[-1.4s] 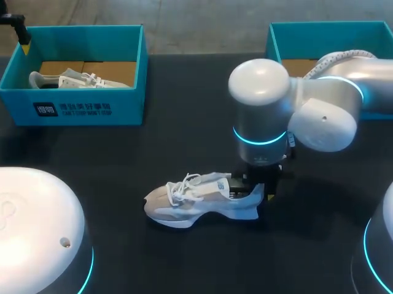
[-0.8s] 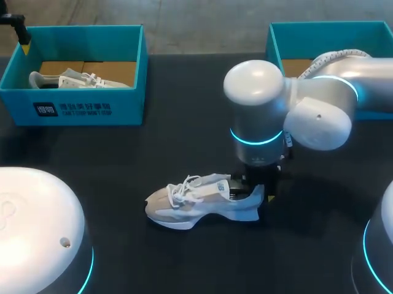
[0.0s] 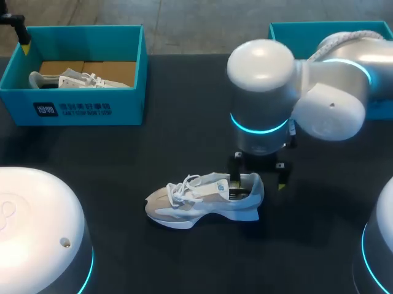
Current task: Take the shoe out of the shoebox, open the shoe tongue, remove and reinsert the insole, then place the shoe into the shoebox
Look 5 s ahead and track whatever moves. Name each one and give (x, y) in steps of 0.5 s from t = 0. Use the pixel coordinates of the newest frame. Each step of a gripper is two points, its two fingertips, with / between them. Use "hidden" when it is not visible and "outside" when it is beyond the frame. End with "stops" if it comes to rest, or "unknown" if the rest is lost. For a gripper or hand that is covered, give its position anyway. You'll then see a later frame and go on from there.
robot's right gripper: (241, 184)/(276, 186) (251, 171)/(288, 171) (270, 165)/(307, 164) (275, 162)/(311, 161) (303, 160)/(332, 148) (323, 171)/(339, 154) (340, 179)/(346, 155) (343, 183)/(344, 157) (343, 184)/(344, 157) (338, 199)/(336, 169) (337, 204)/(333, 174)

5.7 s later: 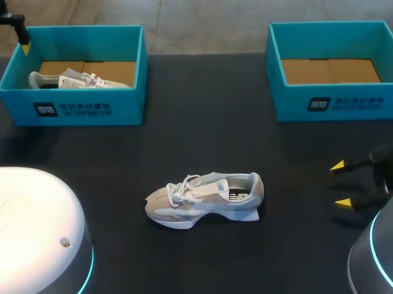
robot's right gripper: (336, 202)/(332, 173) (322, 204)/(320, 175) (302, 212)/(300, 181) (288, 209)/(286, 179) (278, 207)/(275, 178) (277, 206)/(274, 178) (270, 208)/(267, 179) (263, 207)/(261, 179) (260, 209)/(257, 181) (255, 208)/(252, 181) (252, 207)/(250, 180)

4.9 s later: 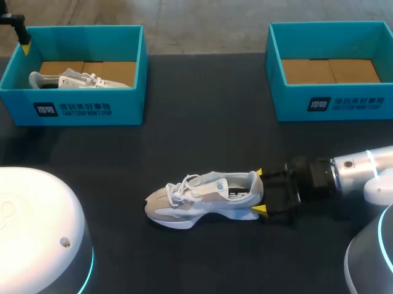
robot's right gripper: (252, 208)/(250, 181) (251, 210)/(249, 183) (250, 209)/(248, 182) (246, 209)/(244, 182) (244, 208)/(241, 181) (249, 207)/(246, 180) (258, 204)/(252, 177) (259, 201)/(249, 176) (256, 201)/(245, 176) (255, 202)/(244, 177) (253, 204)/(243, 177)

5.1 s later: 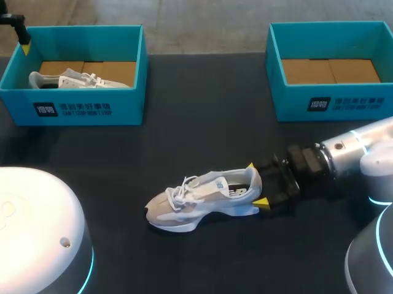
robot's right gripper: (252, 203)/(243, 177) (250, 204)/(240, 177) (247, 205)/(237, 179) (245, 207)/(235, 180) (243, 207)/(233, 180) (242, 208)/(232, 181) (241, 206)/(232, 182) (240, 208)/(233, 184) (240, 210)/(235, 185) stops

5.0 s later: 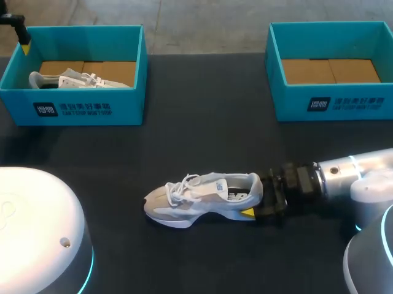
robot's left gripper: (24, 52)/outside (24, 52)/outside (41, 55)/(6, 55) (70, 72)/(34, 75) (85, 76)/(49, 86) (87, 76)/(51, 87) (106, 100)/(80, 120) (110, 101)/(100, 122) (111, 106)/(118, 121) (118, 125)/(143, 136) (132, 137)/(164, 144)

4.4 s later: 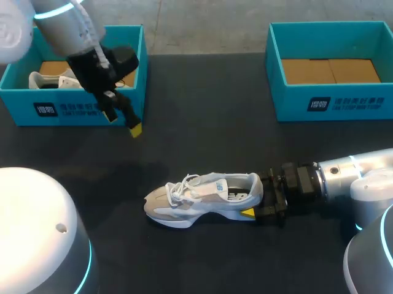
robot's left gripper: (115, 120)/(137, 133) (131, 138)/(163, 144) (143, 155)/(179, 154) (160, 169)/(198, 167) (181, 178)/(218, 177) (196, 181)/(231, 180) (198, 183)/(232, 184) (195, 186)/(227, 190) (189, 186)/(221, 191) (183, 185)/(216, 189) (181, 182)/(204, 184)

